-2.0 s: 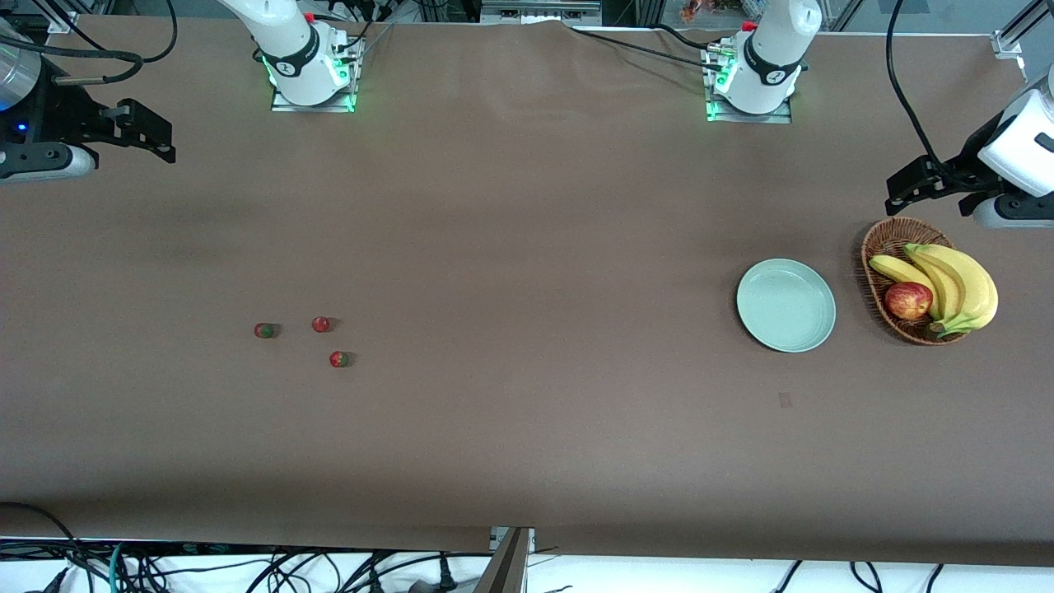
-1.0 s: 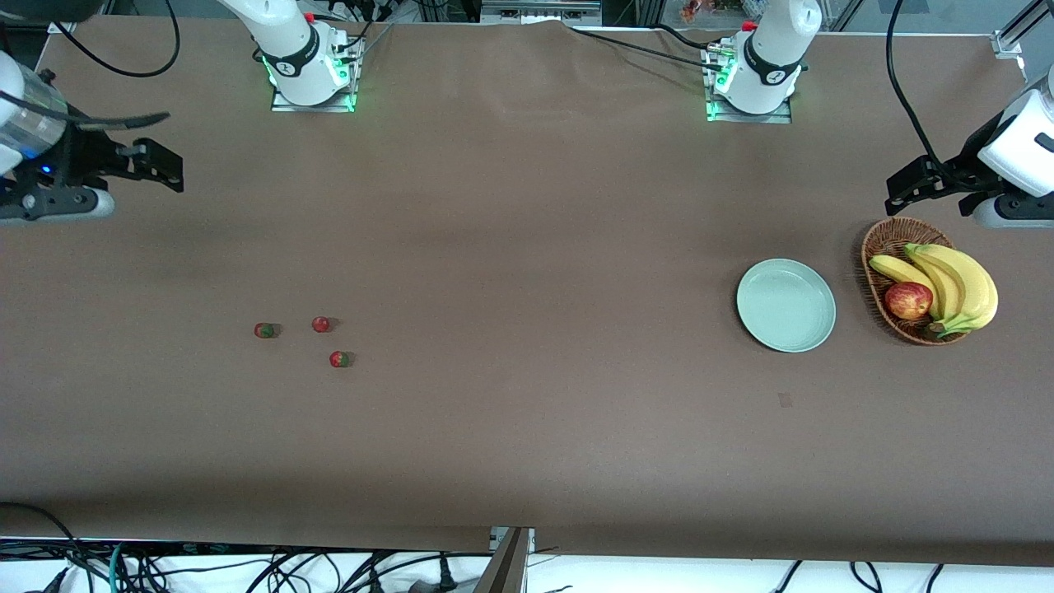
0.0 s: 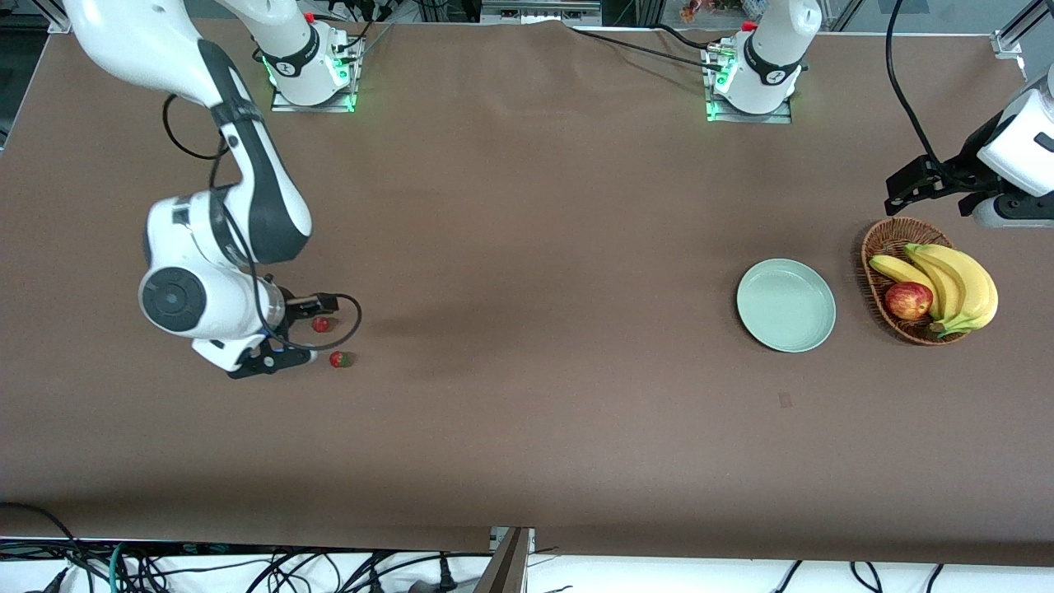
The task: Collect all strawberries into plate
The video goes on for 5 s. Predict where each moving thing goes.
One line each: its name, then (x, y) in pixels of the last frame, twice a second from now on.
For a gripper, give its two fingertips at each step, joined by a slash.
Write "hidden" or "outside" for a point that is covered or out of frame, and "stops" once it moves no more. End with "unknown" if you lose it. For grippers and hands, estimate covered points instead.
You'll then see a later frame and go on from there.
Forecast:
small red strawberry: (339, 359) (339, 359) (339, 359) (339, 359) hidden (481, 329) hidden (631, 289) (626, 303) (626, 303) hidden
robot's left gripper: (889, 209)/(956, 209) (886, 209)/(953, 209) (886, 209)/(953, 209) (886, 209)/(953, 209) (886, 209)/(953, 209) (886, 209)/(953, 209) (886, 209)/(953, 209) (877, 210)/(942, 212) (812, 191)/(870, 197) (698, 279)/(747, 281) (612, 299)/(654, 297)
robot's right gripper: (276, 320)/(325, 309) (305, 342)/(349, 333) (312, 358)/(355, 350) (327, 357)/(344, 353) (362, 352)/(379, 350) (518, 312)/(535, 315) (614, 275)/(630, 277) (614, 287)/(642, 290) (521, 315)/(566, 322) (412, 315)/(460, 317) (315, 332)/(363, 331)

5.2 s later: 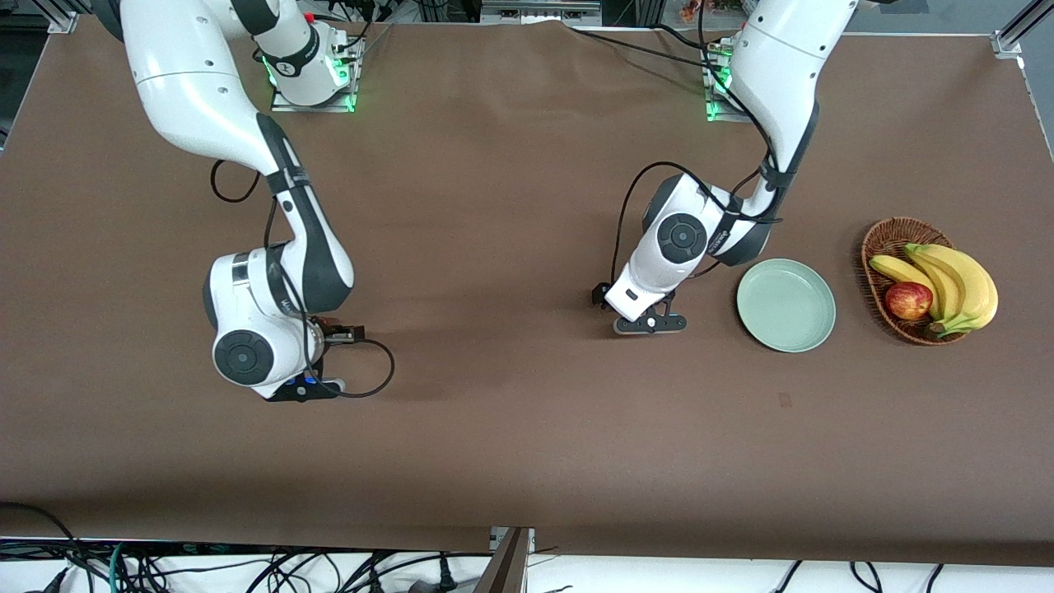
small red strawberry: hidden (321, 324) hidden hidden (377, 328) (466, 315) (580, 291) (603, 288) (608, 289) (611, 290) hidden
robot's left gripper: (604, 304)/(645, 303) (609, 307)/(639, 306) (620, 301)/(636, 300) (718, 298)/(735, 299) (788, 293)/(805, 297) (783, 288)/(807, 293) (795, 288)/(841, 298) (750, 289)/(793, 299) (729, 291)/(772, 297) (634, 298)/(675, 288) (595, 295)/(620, 285)
robot's right gripper: (303, 334)/(350, 332) (300, 334)/(344, 331) (300, 326)/(343, 321) (307, 320)/(330, 317) (337, 321)/(350, 320) (464, 314)/(477, 317) (585, 287)/(597, 292) (603, 285)/(624, 291) (510, 310)/(554, 321) (367, 320)/(417, 323) (262, 332)/(310, 326)

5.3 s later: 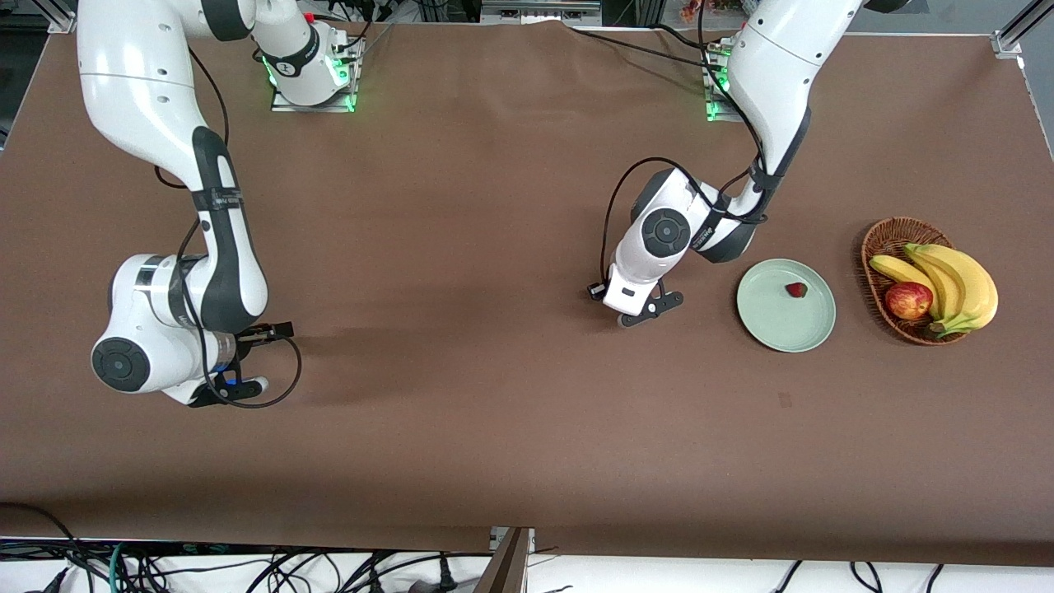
robot's left gripper: (602, 295)/(617, 289) (632, 297)/(645, 292) (738, 308)/(754, 307) (792, 317)/(806, 320) (781, 318)/(808, 326) (783, 315)/(827, 330) (740, 308)/(784, 317) (702, 305)/(746, 304) (632, 297)/(673, 283) (575, 288)/(610, 271) (586, 283)/(605, 275)
robot's right gripper: (240, 338)/(285, 330) (242, 339)/(284, 329) (251, 333)/(282, 325) (270, 331)/(285, 327) (418, 314)/(433, 315) (545, 290)/(559, 294) (594, 275)/(611, 278) (538, 301)/(579, 310) (382, 316)/(432, 315) (268, 298)/(324, 290) (159, 231)/(225, 224)

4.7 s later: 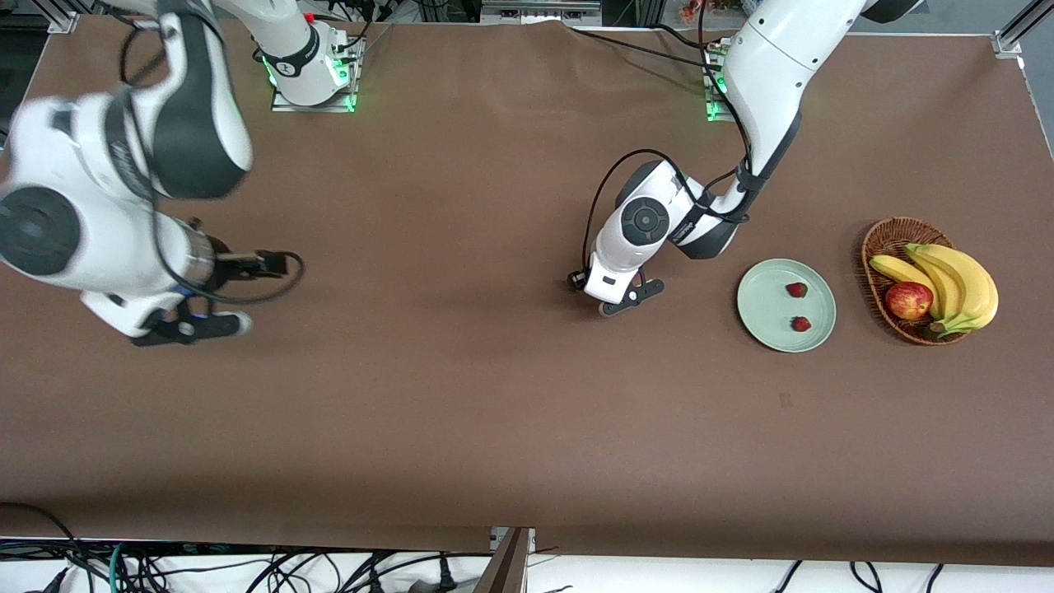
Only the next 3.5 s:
robot's left gripper: (578, 285)/(606, 273) (593, 284)/(606, 279) (658, 287)/(673, 281) (755, 293)/(772, 291) (764, 292)/(780, 291) (759, 297)/(803, 293) (817, 264)/(877, 266) (879, 225)/(949, 231)
robot's right gripper: (217, 279)/(277, 273) (117, 192)/(187, 187) (74, 138)/(149, 134) (88, 148)/(161, 145) (95, 153)/(167, 149) stops

